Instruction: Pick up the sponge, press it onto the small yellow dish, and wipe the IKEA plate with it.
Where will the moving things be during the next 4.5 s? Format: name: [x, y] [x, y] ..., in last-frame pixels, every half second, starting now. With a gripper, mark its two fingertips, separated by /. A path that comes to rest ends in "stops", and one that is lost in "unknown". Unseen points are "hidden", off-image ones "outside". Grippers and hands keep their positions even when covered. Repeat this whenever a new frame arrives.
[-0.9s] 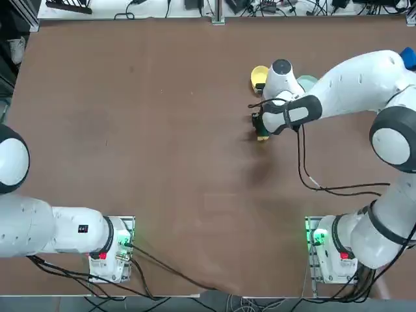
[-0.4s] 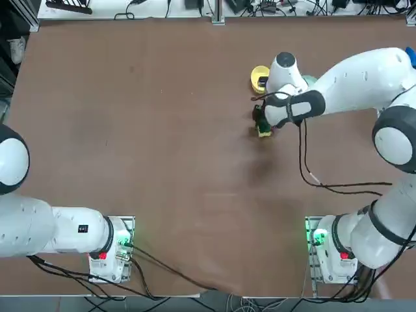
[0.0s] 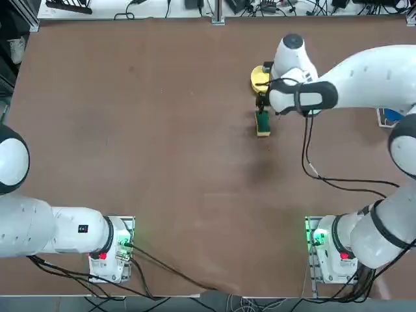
right gripper: [260, 111]/[278, 113] [274, 90]/[292, 90] [296, 61]/[316, 63] [318, 32]/[340, 35] outside outside outside outside outside outside

